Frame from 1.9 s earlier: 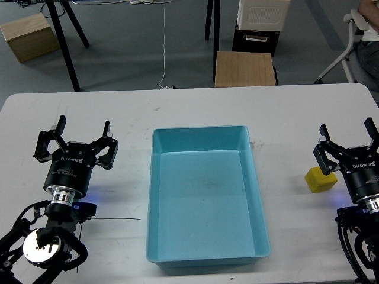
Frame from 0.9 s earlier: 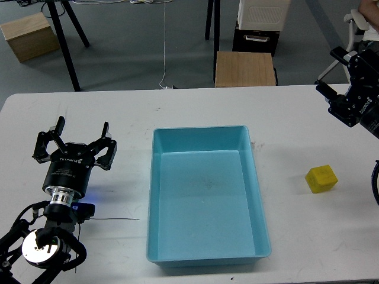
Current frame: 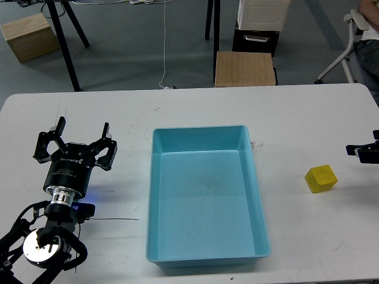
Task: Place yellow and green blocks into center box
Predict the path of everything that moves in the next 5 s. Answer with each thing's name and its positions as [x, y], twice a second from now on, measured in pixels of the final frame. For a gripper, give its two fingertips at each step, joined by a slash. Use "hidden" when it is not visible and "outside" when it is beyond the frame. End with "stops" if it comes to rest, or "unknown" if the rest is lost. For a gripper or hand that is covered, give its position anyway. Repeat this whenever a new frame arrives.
yellow block: [321, 179] [321, 179] [321, 179] [321, 179] [320, 176] [296, 118] [245, 115] [203, 173] [200, 187] stops
robot's left gripper: [68, 119]/[108, 125] [70, 122]/[110, 128] [69, 122]/[108, 128] [68, 122]/[107, 128] [67, 125]/[107, 130] [65, 123]/[105, 128] [57, 119]/[98, 124] [51, 117]/[92, 122] [47, 115]/[88, 120] [28, 94]/[72, 103] outside
robot's right gripper: [345, 147]/[370, 132] [341, 172]/[365, 159] [325, 177]/[348, 165] [311, 179]/[332, 169] [315, 179]/[322, 175] [317, 109]/[319, 108] [246, 111]/[247, 109] [203, 172]/[203, 167] [198, 201]/[199, 168] [200, 158]/[209, 127] [137, 73]/[158, 54]

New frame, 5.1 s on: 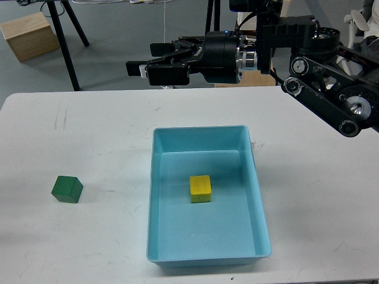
green block: [67, 189] [67, 189] [67, 189] [67, 189] [67, 189] [68, 189] [69, 189] [65, 192] [49, 118] [166, 118] [204, 158]
robot's left gripper: outside [49, 65]/[27, 61] [74, 150]/[52, 124] [79, 169]/[58, 145] [75, 190]/[56, 167] [73, 196]/[53, 175] [85, 191]/[70, 175] [76, 184]/[73, 181] [62, 114]/[58, 110] [180, 110]/[178, 104] [220, 155]/[218, 149]
robot's right gripper: [133, 70]/[154, 52] [189, 15]/[206, 22] [299, 63]/[304, 76] [366, 95]/[365, 114] [369, 97]/[367, 116] [370, 96]/[368, 116] [371, 96]/[369, 115] [371, 96]/[369, 116] [378, 96]/[376, 116] outside outside

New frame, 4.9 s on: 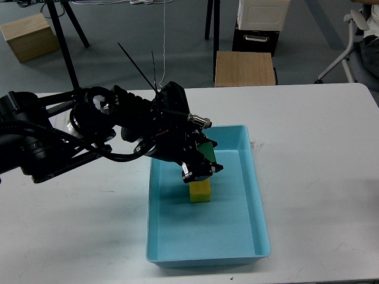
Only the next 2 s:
green block: [204, 156] [203, 175] [215, 182] [235, 192] [235, 192]
robot's left gripper: [219, 153]/[218, 146] [219, 176]/[214, 160] [223, 186]/[214, 160] [220, 161]/[205, 132] [171, 62]/[162, 72]
robot's right gripper: outside outside outside outside outside/[378, 88]

